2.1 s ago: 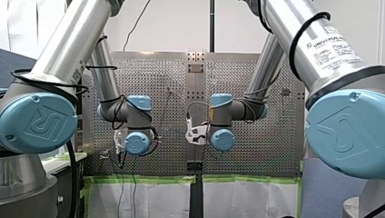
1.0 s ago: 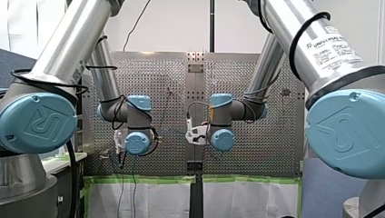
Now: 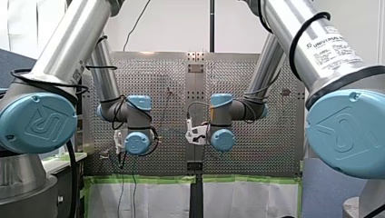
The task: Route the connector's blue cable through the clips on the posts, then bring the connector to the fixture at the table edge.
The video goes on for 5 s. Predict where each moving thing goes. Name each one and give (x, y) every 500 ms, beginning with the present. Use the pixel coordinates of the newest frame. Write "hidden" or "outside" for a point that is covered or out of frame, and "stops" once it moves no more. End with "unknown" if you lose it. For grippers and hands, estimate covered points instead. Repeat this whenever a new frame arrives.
thin blue cable with connector: (135, 160) (135, 160) (135, 161) (134, 163) (138, 168) (142, 173) (141, 165) (139, 154) (136, 145) (136, 139) (136, 136)
robot's left gripper: (151, 133) (151, 133) (151, 132) (151, 132) (158, 135) (159, 151) (160, 145) (153, 132) (150, 114) (149, 95) (143, 81)
robot's right gripper: (206, 128) (206, 128) (206, 131) (207, 146) (207, 146) (207, 146) (201, 134) (200, 112) (203, 90) (210, 88) (209, 89)

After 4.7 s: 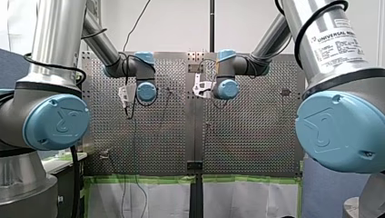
thin blue cable with connector: (135, 136) (136, 136) (137, 136) (137, 136) (138, 136) (140, 136) (141, 136) stops
robot's left gripper: (147, 90) (143, 82) (146, 90) (148, 91) (150, 92) (152, 90) (153, 91) (153, 93) (152, 91) (153, 93) (153, 94)
robot's right gripper: (209, 91) (210, 89) (214, 89) (213, 91) (212, 92) (217, 91) (221, 89) (223, 91) stops

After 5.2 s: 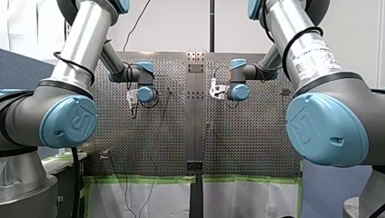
thin blue cable with connector: (144, 136) (144, 136) (146, 136) (145, 136) (148, 137) (150, 136) (152, 136) (154, 135) stops
robot's left gripper: (153, 94) (151, 98) (155, 93) (153, 92) (157, 99) (160, 92) (158, 88) (158, 88) (161, 89) stops

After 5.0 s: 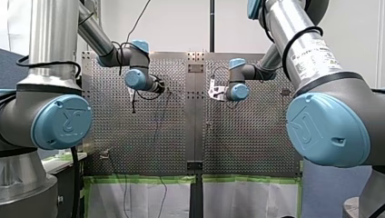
robot's left gripper: (162, 88) (171, 83) (182, 85) (193, 94) (197, 95) (187, 96) (180, 95) (174, 94) (176, 92) (174, 92) (172, 92)

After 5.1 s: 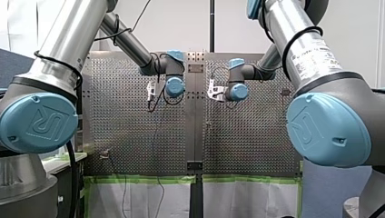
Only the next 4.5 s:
thin blue cable with connector: (155, 135) (155, 135) (155, 135) (155, 135) (155, 135) (153, 136) (152, 137) (153, 141) (156, 144) (158, 148)
robot's left gripper: (173, 92) (173, 93) (175, 94) (175, 93) (175, 92) (177, 92) (178, 97) (181, 105) (186, 117) (185, 120)
robot's right gripper: (220, 96) (219, 96) (219, 96) (219, 96) (219, 96) (219, 97) (221, 103) (223, 109) (224, 107) (225, 114)

